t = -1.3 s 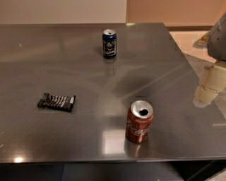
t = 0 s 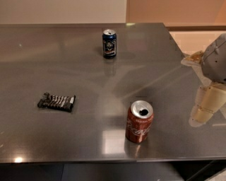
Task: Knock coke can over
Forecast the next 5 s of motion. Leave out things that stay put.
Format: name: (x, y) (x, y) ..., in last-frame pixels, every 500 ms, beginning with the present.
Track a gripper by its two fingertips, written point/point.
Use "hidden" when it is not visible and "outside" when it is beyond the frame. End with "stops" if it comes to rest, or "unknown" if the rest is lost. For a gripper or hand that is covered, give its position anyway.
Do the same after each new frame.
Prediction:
red Coca-Cola can: (139, 122) (139, 122) (139, 122) (139, 121) (139, 120) (139, 118) (141, 109) (145, 93) (150, 84) (154, 81) (151, 83)
robot gripper: (194, 125)/(182, 62) (179, 136)/(164, 72) (167, 144)/(150, 78) (157, 145)/(141, 83) (149, 137)/(138, 89) (142, 130)/(135, 96) (140, 118)/(136, 88) (142, 102)/(139, 74) (148, 92)/(143, 67) (152, 88)/(146, 66) (150, 90)/(143, 68)

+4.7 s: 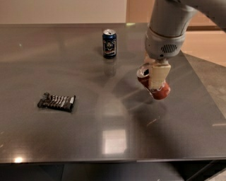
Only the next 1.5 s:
red Coca-Cola can: (153, 81) (150, 83) (142, 85) (135, 87)
robot gripper: (152, 88)/(146, 66) (149, 90)/(142, 69) (150, 97)/(141, 67) (152, 103)/(142, 64)

